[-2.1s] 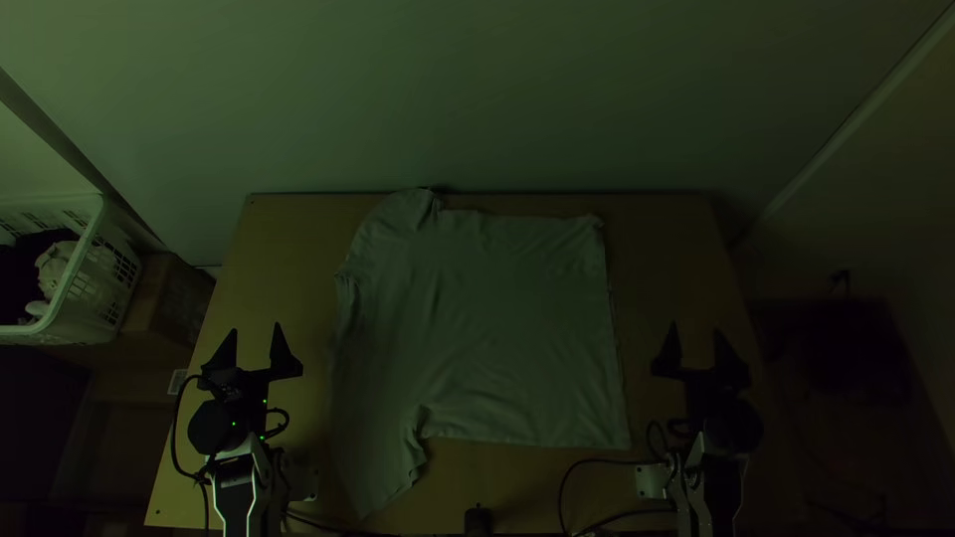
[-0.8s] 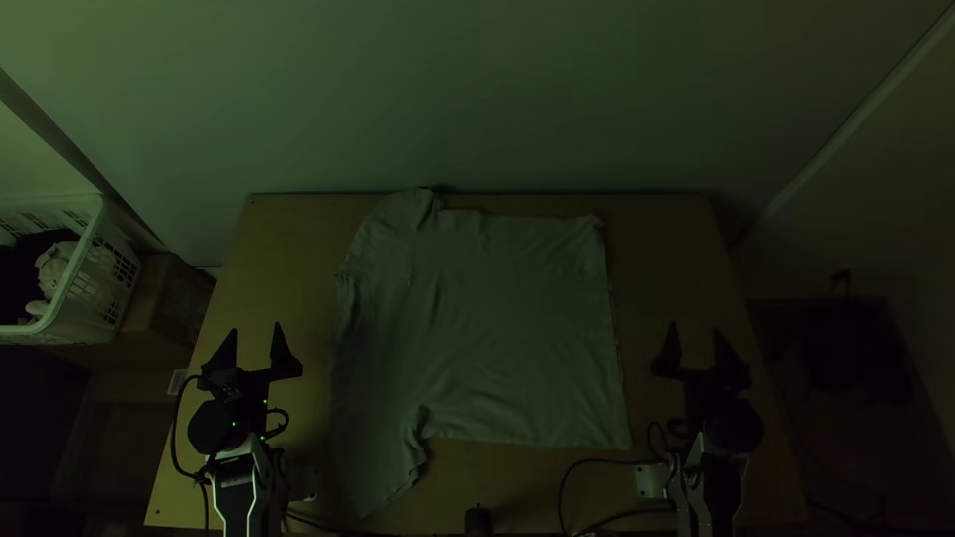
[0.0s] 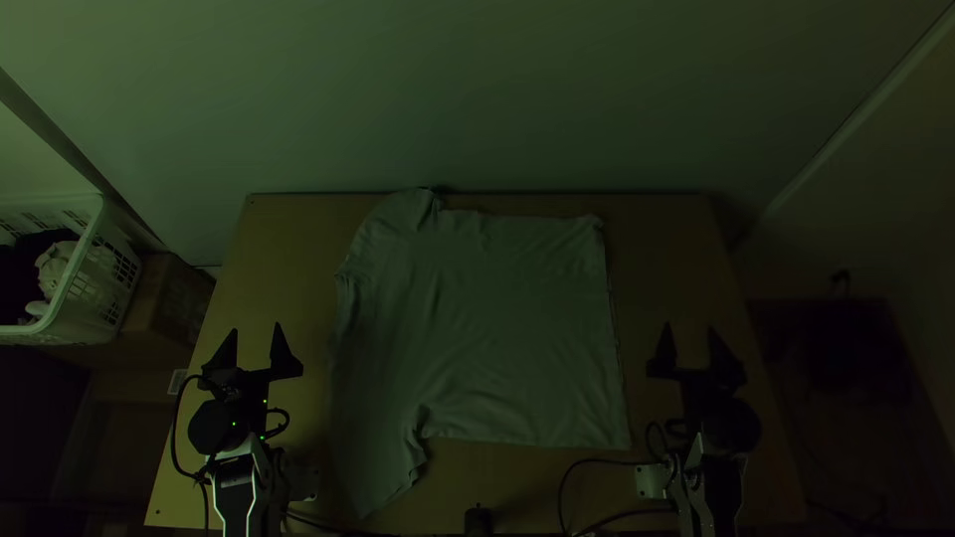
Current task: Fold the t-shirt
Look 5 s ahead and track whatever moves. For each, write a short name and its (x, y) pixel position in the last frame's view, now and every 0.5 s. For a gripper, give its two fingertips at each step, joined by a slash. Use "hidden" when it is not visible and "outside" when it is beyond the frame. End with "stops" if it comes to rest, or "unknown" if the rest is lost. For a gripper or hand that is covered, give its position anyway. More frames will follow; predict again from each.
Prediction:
robot's left gripper: (238, 330)/(285, 324) (242, 328)/(289, 323) (220, 287)/(271, 282) (216, 205)/(269, 203) (259, 164)/(308, 165) (308, 153)/(351, 156) (340, 174)/(376, 176) (353, 194)/(386, 196) (357, 209)/(389, 213) (358, 211)/(390, 215) (355, 203)/(388, 206)
robot's right gripper: (663, 322)/(709, 326) (671, 318)/(718, 324) (688, 271)/(738, 277) (683, 213)/(734, 218) (658, 183)/(705, 188) (636, 177)/(678, 182) (619, 181)/(657, 188) (606, 197)/(642, 206) (605, 197)/(641, 206) (601, 203)/(636, 213) (594, 207)/(626, 219)

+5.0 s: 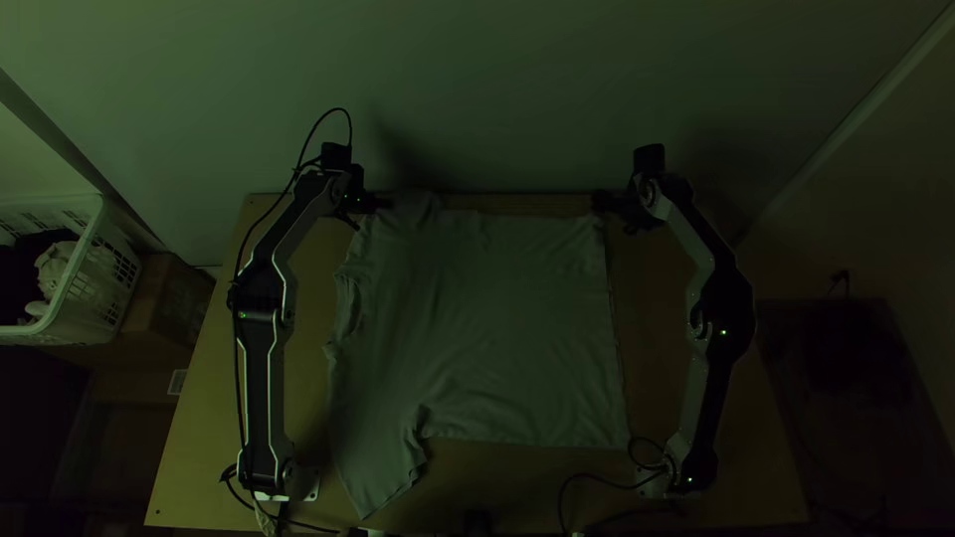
robot's left gripper: (355, 203)/(388, 206) (349, 200)/(382, 202) (345, 200)/(379, 202) (340, 193)/(373, 191) (337, 205)/(370, 202) (350, 215)/(350, 215) (345, 235)/(345, 235) (341, 260)/(341, 260) (337, 286)/(342, 286) (323, 310)/(358, 307) (314, 313)/(351, 311)
robot's right gripper: (594, 207)/(626, 219) (574, 211)/(605, 221) (571, 213)/(602, 224) (572, 198)/(603, 208) (574, 197)/(607, 206) (579, 208)/(614, 215) (582, 226)/(618, 231) (584, 249)/(622, 253) (587, 277)/(625, 280) (591, 292)/(629, 294) (610, 290)/(652, 294)

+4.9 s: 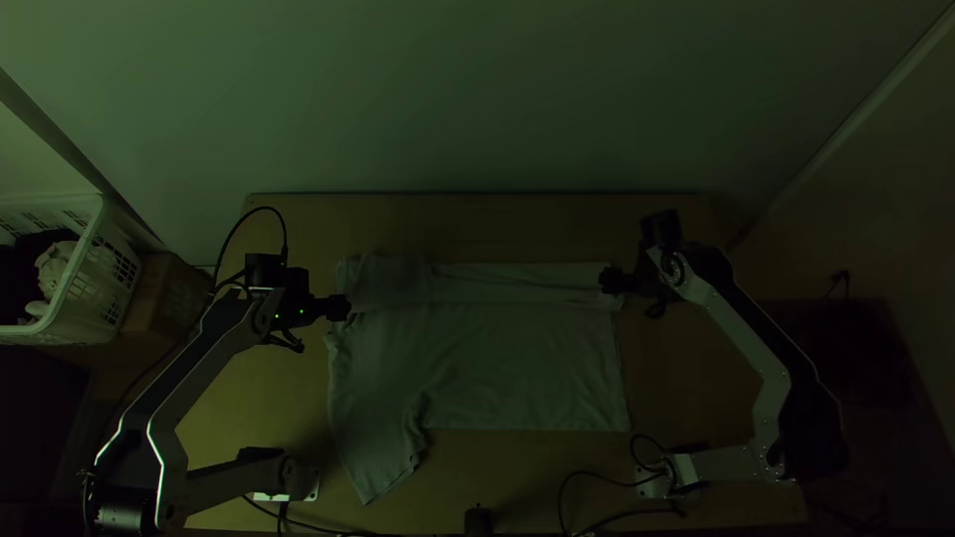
light grey t-shirt: (467, 354) (467, 354) (467, 354) (467, 354) (467, 354) (468, 353) (469, 352) (470, 351) (471, 347) (472, 332) (472, 315)
robot's left gripper: (316, 307)/(353, 305) (311, 353)/(350, 353) (302, 418)/(346, 415) (304, 435)/(348, 431) (312, 440)/(356, 441) (317, 437)/(360, 443) (328, 410)/(370, 413) (323, 398)/(366, 399) (321, 390)/(363, 388) (310, 358)/(352, 354) (327, 323)/(327, 323)
robot's right gripper: (605, 284)/(646, 288) (625, 296)/(670, 302) (627, 315)/(672, 321) (618, 335)/(662, 339) (612, 352)/(655, 356) (608, 383)/(650, 386) (607, 408)/(648, 407) (600, 430)/(642, 423) (598, 425)/(638, 417) (600, 387)/(641, 382) (599, 346)/(640, 343)

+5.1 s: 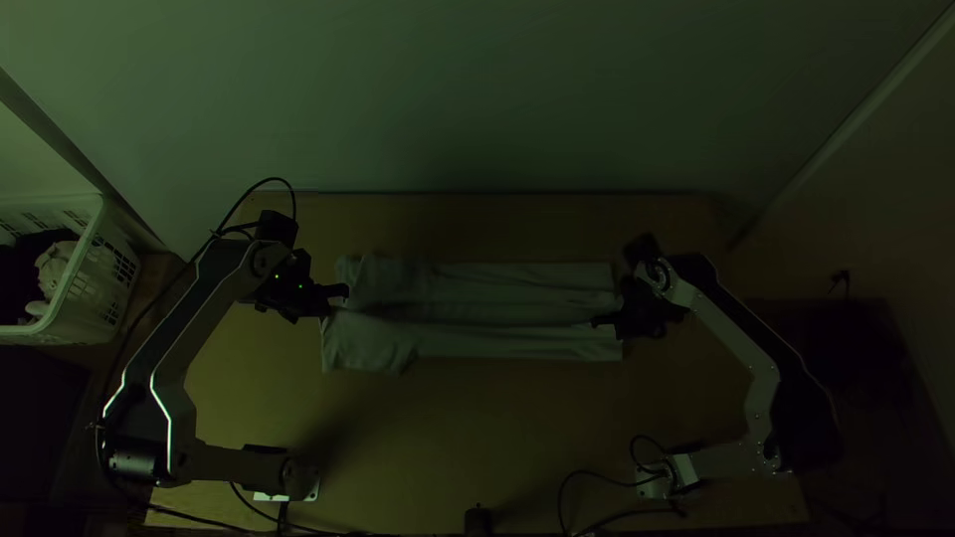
light grey t-shirt: (472, 312) (472, 301) (472, 298) (472, 298) (472, 298) (472, 298) (473, 298) (458, 299) (422, 301) (385, 302) (383, 302)
robot's left gripper: (307, 318)/(348, 312) (333, 282)/(333, 282) (322, 263)/(357, 254) (304, 258)/(332, 243) (306, 289)/(325, 276) (317, 301)/(333, 288) (347, 303)/(363, 292) (381, 298)/(405, 294) (360, 307)/(388, 299) (278, 314)/(309, 300) (227, 302)/(264, 289)
robot's right gripper: (597, 339)/(637, 336) (592, 297)/(631, 297) (591, 268)/(629, 269) (621, 235)/(661, 241) (630, 232)/(671, 239) (621, 242)/(663, 248) (613, 252)/(654, 257) (616, 260)/(657, 264) (617, 271)/(657, 275) (617, 268)/(657, 272) (620, 277)/(659, 282)

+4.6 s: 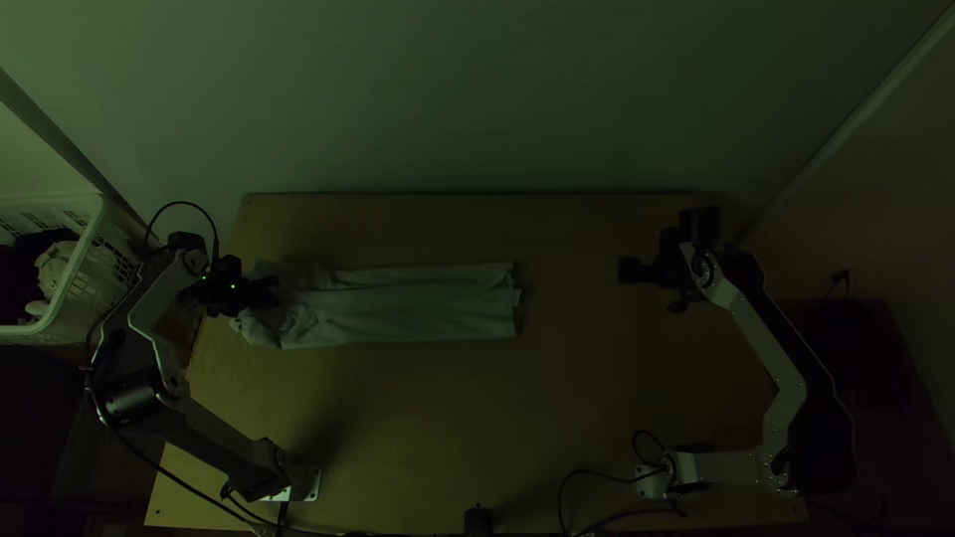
light grey t-shirt: (378, 303) (384, 302) (390, 301) (400, 300) (421, 303) (427, 307) stops
robot's left gripper: (261, 312)/(293, 298) (227, 294)/(266, 283) (277, 263)/(320, 265) (349, 261)/(390, 268) (414, 279)/(452, 291) (469, 301)/(503, 322) (421, 235)/(461, 249) (288, 207)/(336, 213) (202, 227)/(260, 229) (193, 297)/(252, 293) (238, 326)/(287, 322)
robot's right gripper: (617, 269)/(657, 273) (622, 277)/(661, 281) (625, 286)/(664, 291) (630, 294)/(669, 299) (629, 307)/(668, 312) (628, 313)/(666, 319) (638, 256)/(680, 260) (683, 194)/(734, 198) (750, 214)/(817, 218) (725, 311)/(790, 317) (690, 314)/(739, 322)

